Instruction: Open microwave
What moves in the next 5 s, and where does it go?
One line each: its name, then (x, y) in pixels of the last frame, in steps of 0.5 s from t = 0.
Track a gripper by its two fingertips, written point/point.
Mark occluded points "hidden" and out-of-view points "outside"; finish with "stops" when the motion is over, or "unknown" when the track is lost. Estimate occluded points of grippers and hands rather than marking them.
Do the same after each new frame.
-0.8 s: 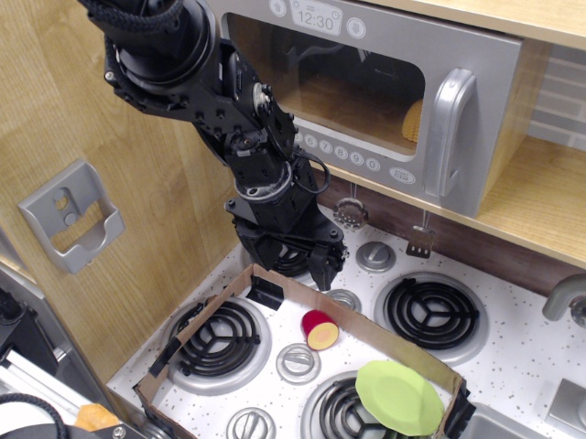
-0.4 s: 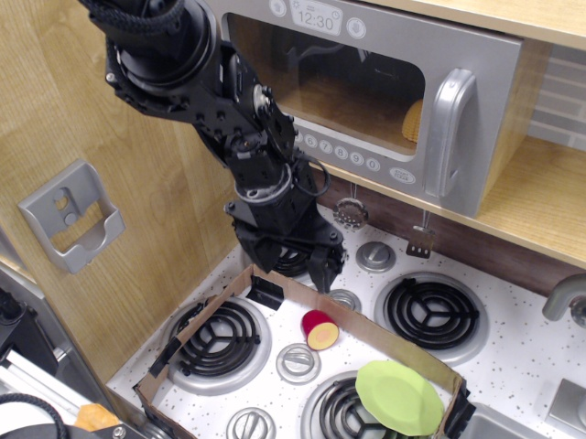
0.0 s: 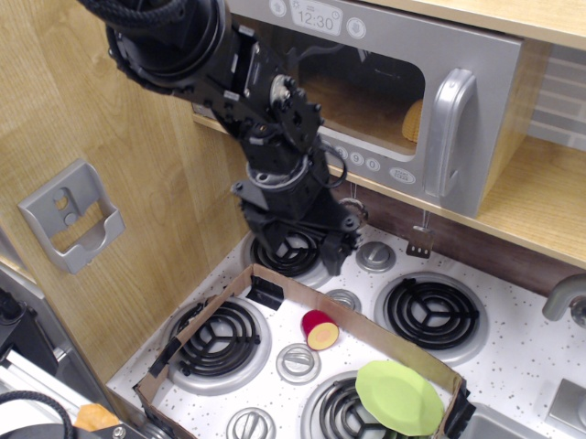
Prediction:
grey microwave door: (342, 94) (342, 94) (342, 94) (342, 94) (342, 94) (342, 94) (342, 94) (336, 100) (328, 108) (324, 112) (324, 112)
black two-finger gripper: (272, 252)/(333, 274) (281, 204)/(344, 229) (319, 154)/(385, 178) (349, 135)/(423, 154) (380, 142)/(457, 161) (396, 144)/(464, 162) (406, 148)/(451, 161) (399, 167)/(430, 177) (363, 187)/(413, 200) (380, 256)/(472, 274) (470, 271)/(552, 317)

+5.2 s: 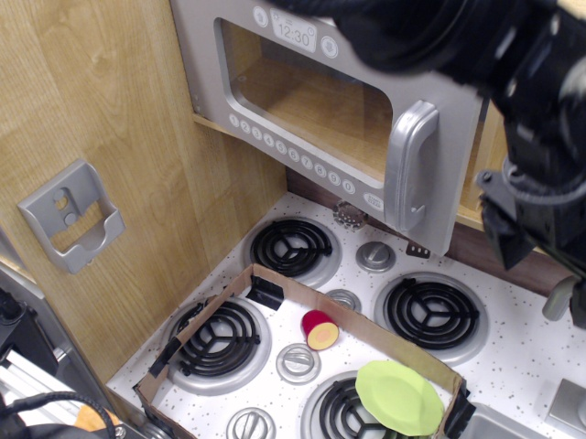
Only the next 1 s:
grey microwave door: (324, 112) (321, 114) (306, 126)
black two-finger gripper: (508, 268)/(582, 327) (523, 202)/(571, 234) (436, 205)/(496, 238)

